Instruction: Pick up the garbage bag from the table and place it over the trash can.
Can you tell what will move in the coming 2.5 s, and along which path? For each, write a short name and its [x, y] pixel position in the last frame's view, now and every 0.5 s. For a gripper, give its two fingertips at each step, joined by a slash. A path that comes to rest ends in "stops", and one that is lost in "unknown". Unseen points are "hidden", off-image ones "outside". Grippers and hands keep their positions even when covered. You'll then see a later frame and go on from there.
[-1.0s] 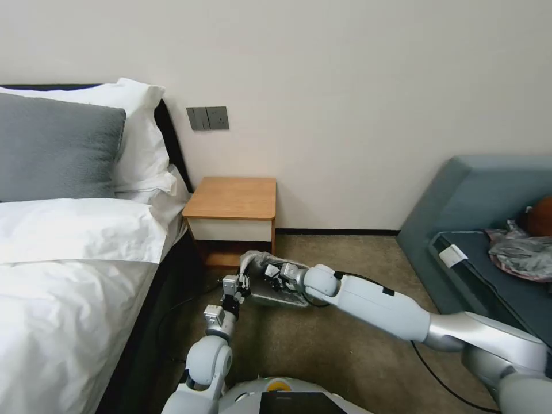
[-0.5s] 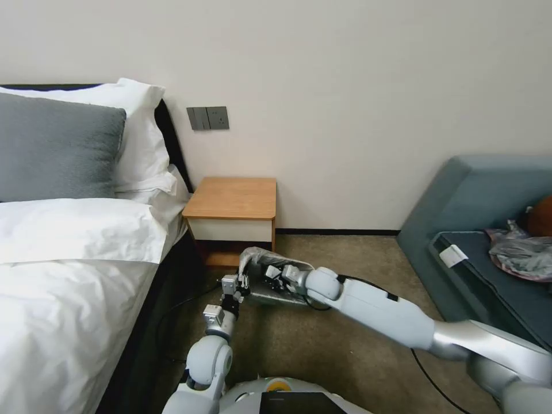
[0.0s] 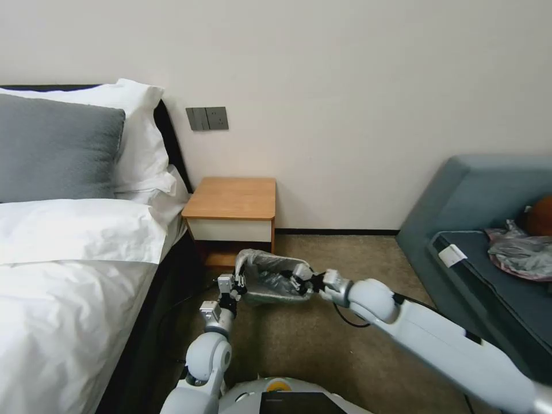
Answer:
light green trash can: [273, 279] [272, 288] [274, 292] [276, 298] [279, 297] [280, 296]
translucent gray garbage bag: [273, 277] [272, 286] [274, 289] [276, 295] [279, 294] [280, 292]
robot's left gripper: [242, 266]/[244, 266] [240, 275]/[242, 274] [244, 279]/[245, 279] [246, 287]/[248, 287] [247, 288]/[255, 286] [239, 286]/[260, 283]
robot's right gripper: [281, 271]/[281, 271] [318, 239]/[306, 244] [364, 247]/[334, 248] [362, 243]/[332, 242] [352, 244]/[323, 245] [347, 246]/[318, 247]

